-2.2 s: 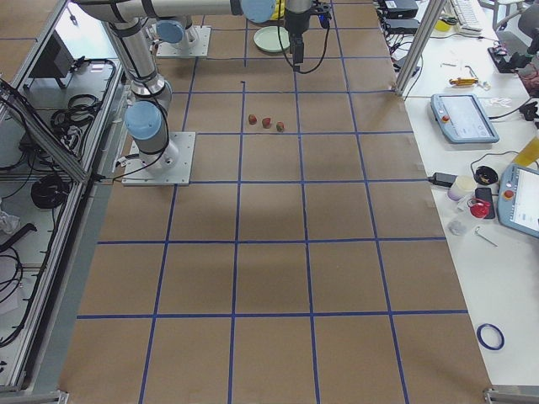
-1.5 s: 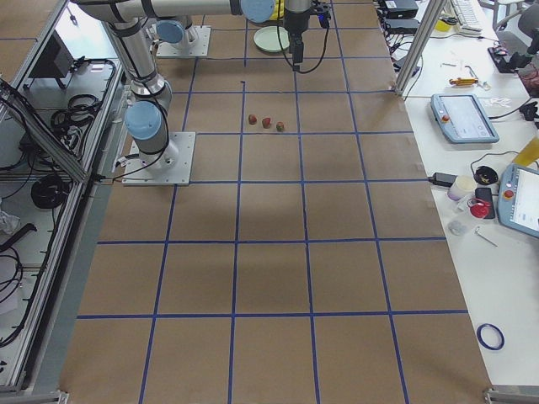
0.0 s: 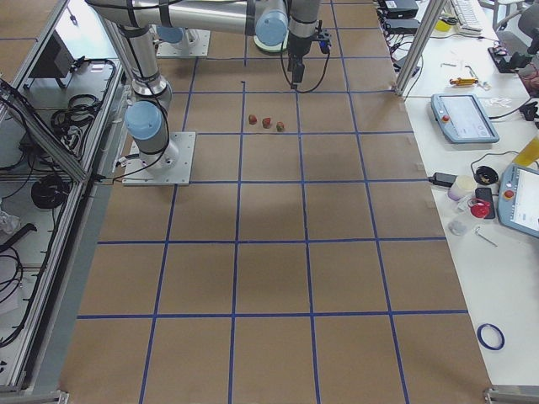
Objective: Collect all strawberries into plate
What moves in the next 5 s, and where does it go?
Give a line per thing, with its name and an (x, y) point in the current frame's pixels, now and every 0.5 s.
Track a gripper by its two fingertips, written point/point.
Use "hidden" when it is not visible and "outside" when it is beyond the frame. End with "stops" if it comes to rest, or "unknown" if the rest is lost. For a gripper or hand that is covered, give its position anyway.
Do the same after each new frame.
red strawberry: (280, 127) (280, 127) (280, 127) (280, 127) (285, 121) (290, 115) (289, 98) (283, 81) hidden hidden hidden
robot's right gripper: (290, 74)/(293, 90) (288, 102)/(291, 118) (280, 115)/(283, 130) (279, 118)/(282, 132) (280, 123)/(282, 130) (290, 116)/(291, 121) (289, 91)/(290, 96) (285, 77)/(285, 82) (280, 78)/(279, 83) (280, 74)/(279, 87) (283, 89)/(280, 103)

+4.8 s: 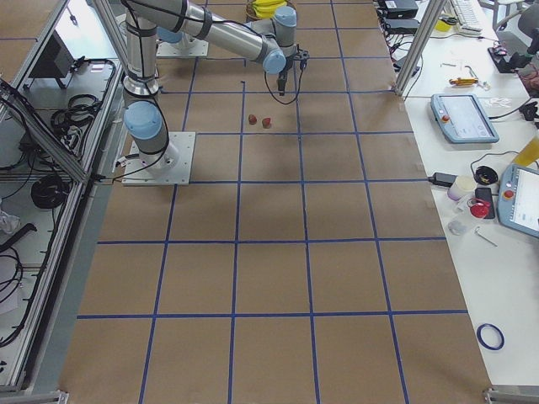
red strawberry: (266, 123) (266, 123) (267, 122) (267, 122) (268, 113) (269, 94) (270, 75) (270, 73) (270, 73) hidden hidden
robot's right gripper: (283, 82)/(281, 95) (277, 103)/(275, 117) (269, 113)/(268, 126) (268, 117)/(267, 127) (279, 113)/(278, 118) (281, 86)/(279, 91) (272, 72)/(271, 77) (271, 71)/(271, 76) (274, 65)/(271, 78) (269, 87)/(266, 100) (267, 105)/(265, 120)

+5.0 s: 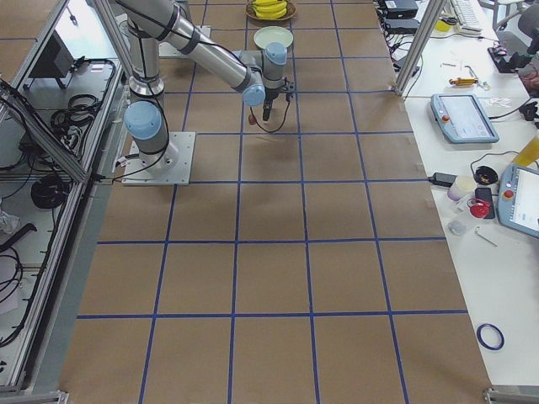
red strawberry: (252, 120) (252, 120) (252, 120) (256, 116) (273, 102) (277, 81) (280, 64) (280, 66) (280, 68) hidden hidden
robot's right gripper: (268, 104)/(265, 119) (260, 108)/(258, 123) (255, 111)/(253, 124) (256, 117)/(255, 122) (278, 98)/(277, 103) (288, 69)/(287, 74) (281, 62)/(280, 66) (281, 63)/(280, 69) (286, 54)/(283, 68) (284, 85)/(281, 98) (279, 111)/(279, 126)

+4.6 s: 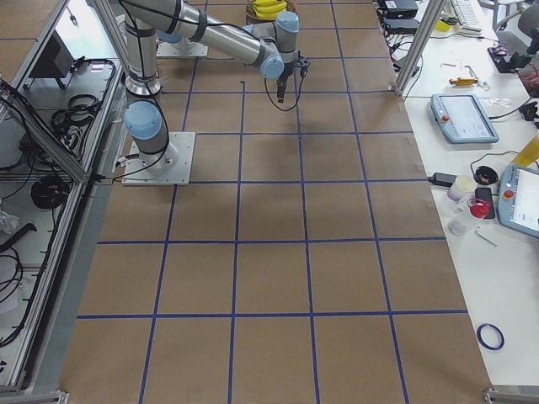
robot's left gripper: outside/(278, 3) outside/(278, 3) outside/(278, 4) outside/(277, 6) (279, 3)/(278, 14) (281, 34)/(281, 45) (281, 54)/(282, 65) (281, 62)/(281, 72) (282, 62)/(282, 66) (284, 43)/(283, 47) (276, 38)/(275, 43)
robot's right gripper: (283, 89)/(280, 102) (280, 112)/(280, 127) (291, 88)/(295, 104) (289, 64)/(292, 81) (287, 61)/(289, 77) stops

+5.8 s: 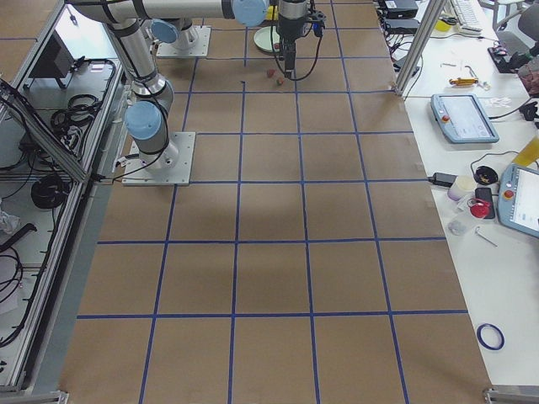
robot's left gripper: (280, 47)/(280, 60) (272, 63)/(272, 74) (271, 70)/(271, 78) (274, 64)/(274, 68) (278, 38)/(277, 42) (275, 31)/(274, 35) (277, 33)/(275, 44) (281, 54)/(283, 66) (285, 70)/(288, 80) (283, 78)/(285, 87) (281, 81)/(282, 83)

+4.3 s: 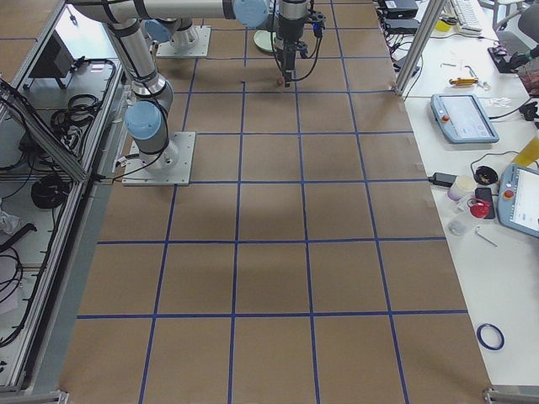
red strawberry: (280, 82) (278, 81) hidden hidden hidden hidden hidden (277, 45) stops
robot's left gripper: (283, 76)/(286, 86) (282, 81)/(283, 86) (281, 77)/(281, 79) (283, 56)/(283, 58) (283, 32)/(283, 34) (282, 24)/(281, 32) (287, 11)/(285, 22) outside outside outside outside

